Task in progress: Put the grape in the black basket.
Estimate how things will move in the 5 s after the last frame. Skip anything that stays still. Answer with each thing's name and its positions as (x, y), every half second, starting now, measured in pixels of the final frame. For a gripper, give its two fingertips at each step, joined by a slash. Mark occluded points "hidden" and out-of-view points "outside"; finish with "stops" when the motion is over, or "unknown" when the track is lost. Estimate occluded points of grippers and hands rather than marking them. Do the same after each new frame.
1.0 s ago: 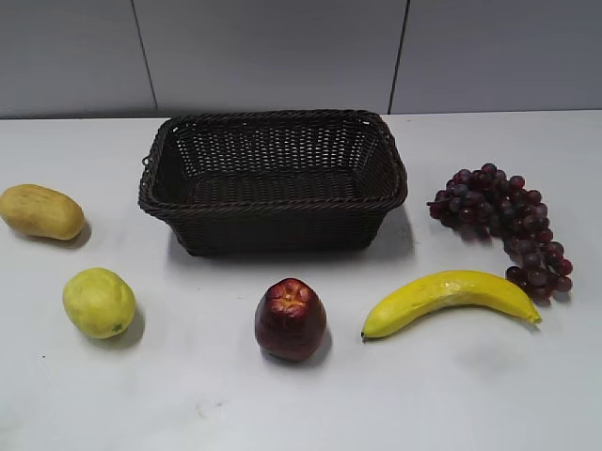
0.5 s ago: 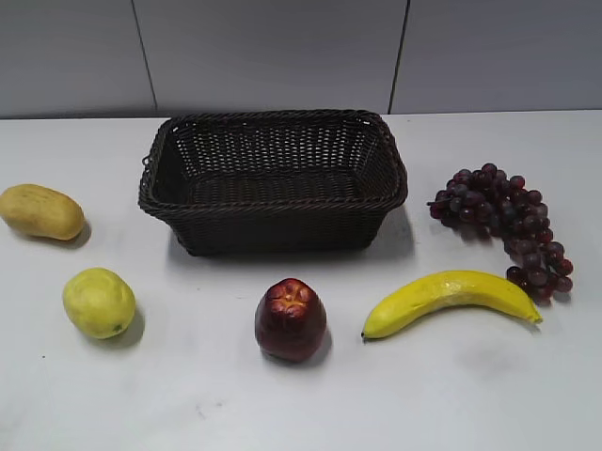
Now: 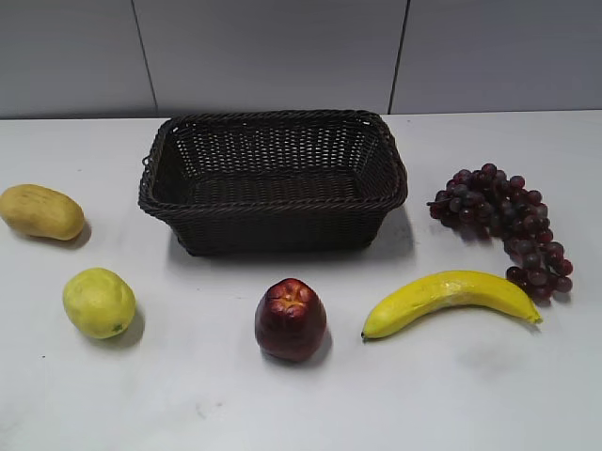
bunch of purple grapes: (507, 225) (507, 225) (507, 225) (507, 223) (506, 219) (503, 214) (501, 124) (430, 40) (343, 90) (323, 145) (325, 174)
robot's right gripper: outside outside (552, 205)/outside (496, 223)/(550, 215) (479, 225)/(527, 217) (491, 222)/(514, 218) (505, 118)/(529, 112) outside (336, 72)/(357, 61) (321, 156)/(340, 150) (314, 121)/(363, 105)

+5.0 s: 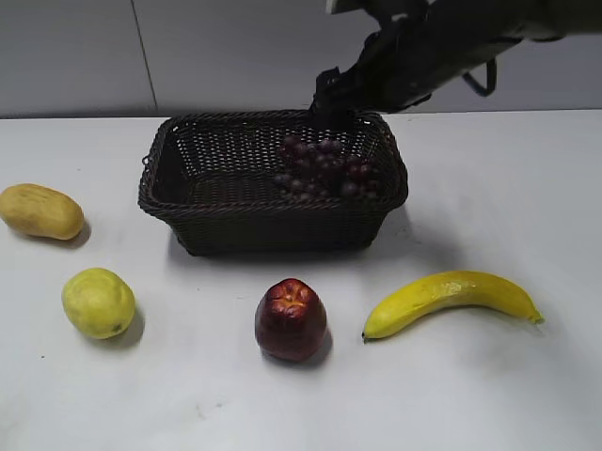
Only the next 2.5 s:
robot's right gripper: (314, 121)/(363, 105) (440, 78)/(505, 68) (599, 233)/outside outside outside outside

